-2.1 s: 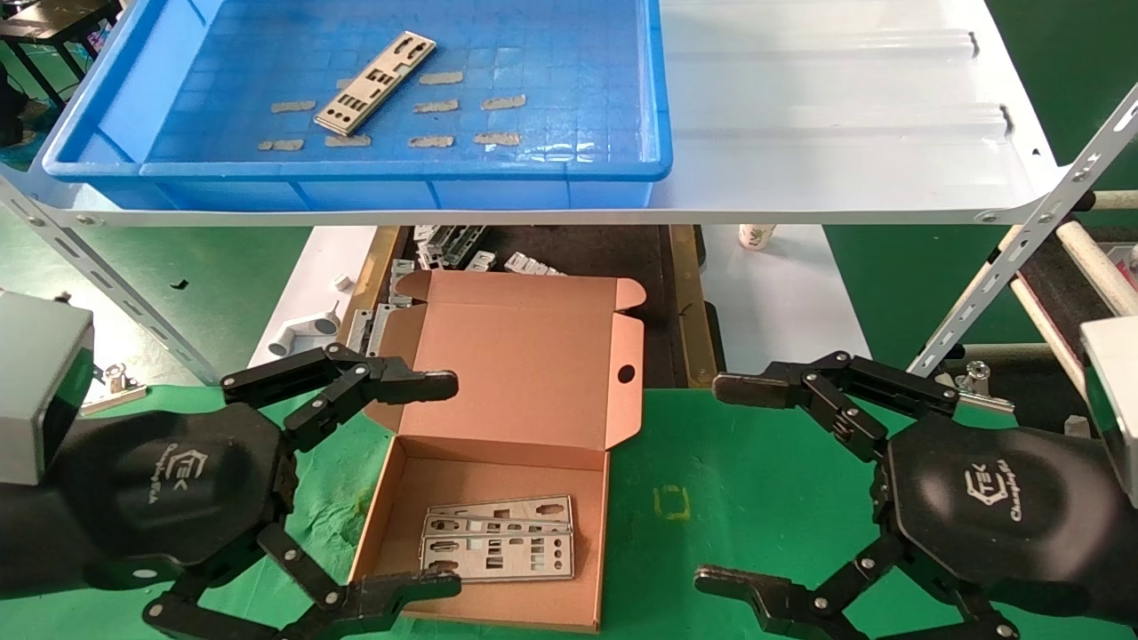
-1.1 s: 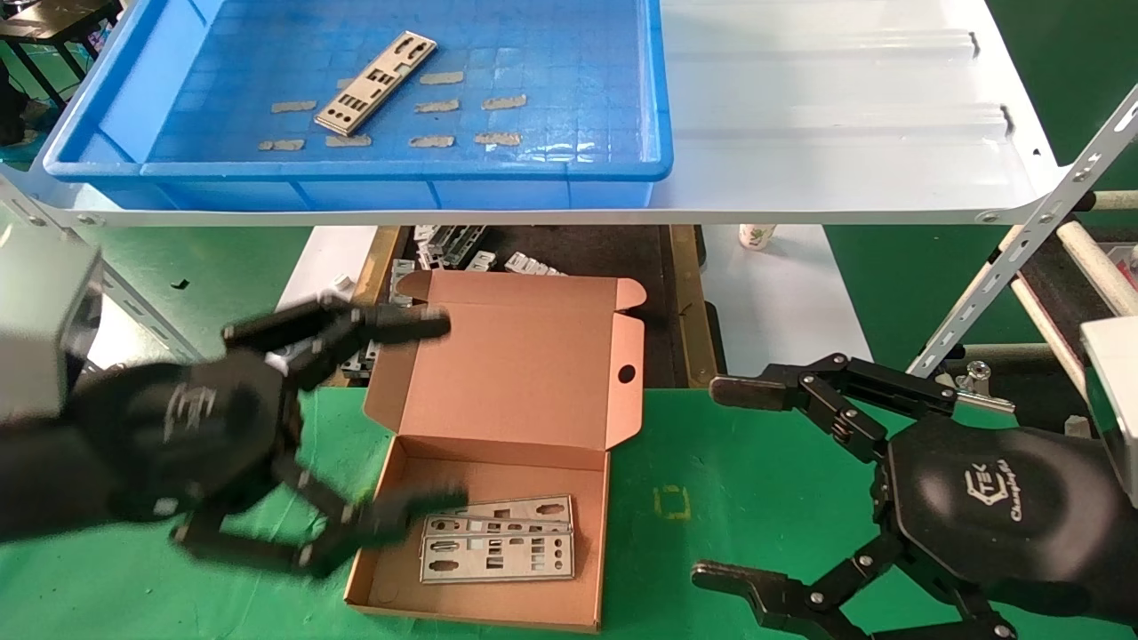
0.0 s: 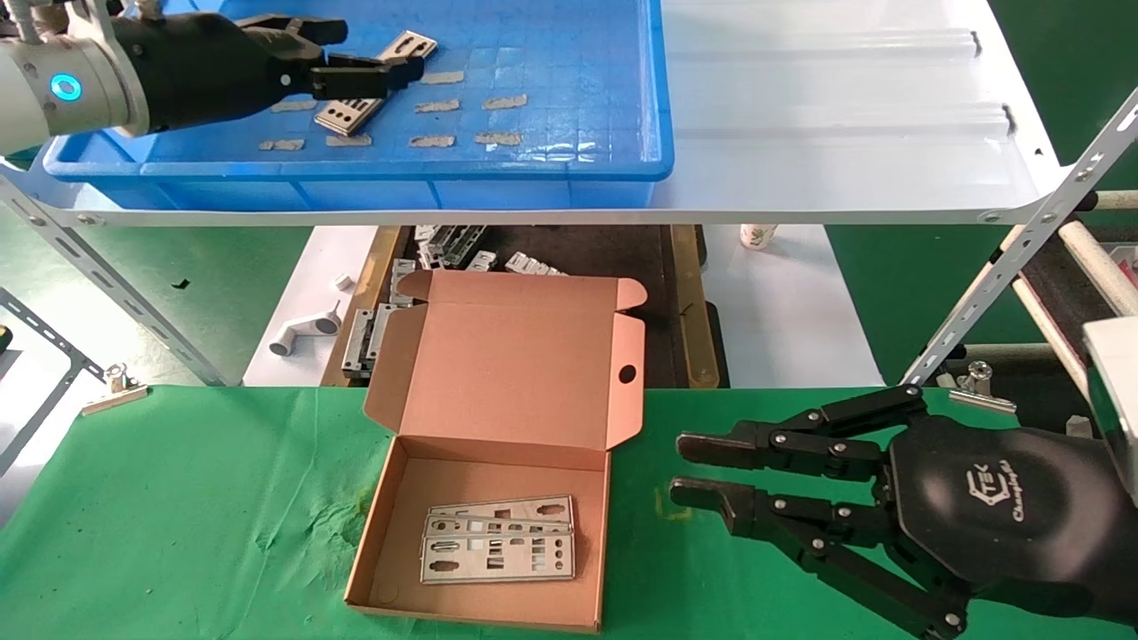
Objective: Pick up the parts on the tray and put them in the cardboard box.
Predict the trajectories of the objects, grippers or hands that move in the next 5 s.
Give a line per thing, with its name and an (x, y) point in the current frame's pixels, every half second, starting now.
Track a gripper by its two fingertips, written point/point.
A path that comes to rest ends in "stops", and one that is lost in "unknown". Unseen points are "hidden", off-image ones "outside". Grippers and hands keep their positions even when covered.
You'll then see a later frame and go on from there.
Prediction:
metal I/O shield plate: (375, 82) (375, 82) (375, 82) (373, 78) (371, 74) (369, 70) (366, 39) (401, 91) (468, 317) (494, 506) (500, 516)
left gripper: (345, 30)/(421, 68) (345, 39)/(421, 73) (345, 48)/(421, 79) (352, 50)/(414, 76) (361, 51)/(405, 70) (370, 51)/(397, 65) (379, 27)/(402, 34) (424, 89)/(440, 96) (492, 315)/(491, 335) (512, 502)/(509, 525) (517, 508)/(516, 536)

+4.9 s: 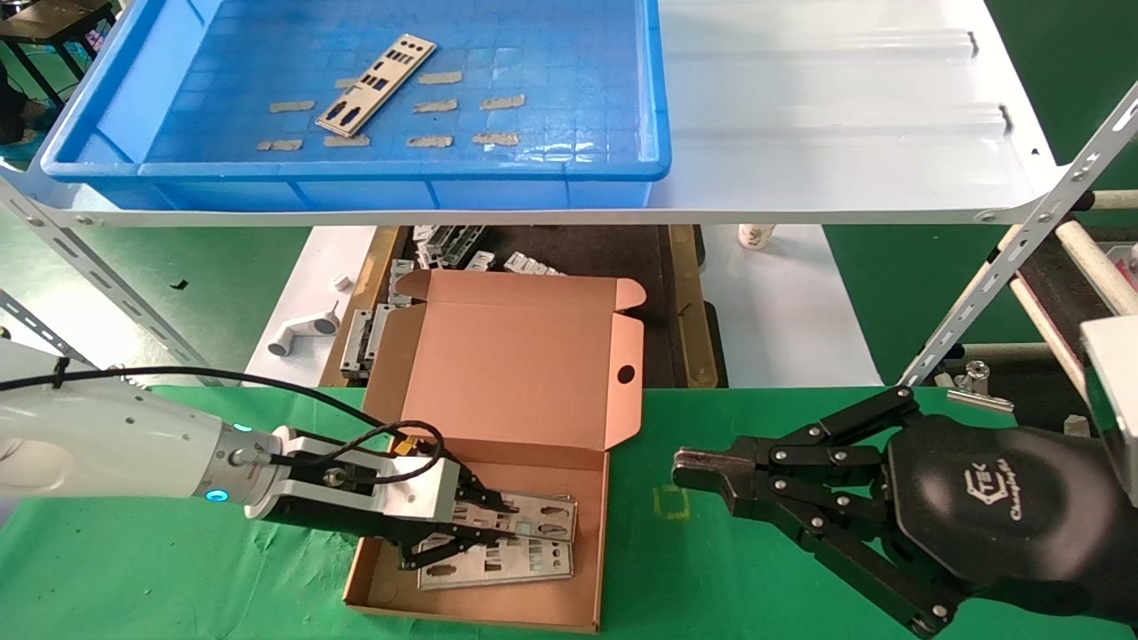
left gripper: (517, 510)/(516, 535) (517, 498)/(513, 543) (519, 467)/(507, 558) (522, 423)/(523, 545) (504, 391)/(515, 532) (477, 381)/(487, 550) (457, 384)/(461, 581) stops
right gripper: (676, 462)/(674, 475) (676, 462)/(674, 475) (676, 459)/(673, 478) (678, 441)/(671, 497) (693, 410)/(679, 538) (709, 392)/(692, 569) (715, 388)/(697, 578) stops

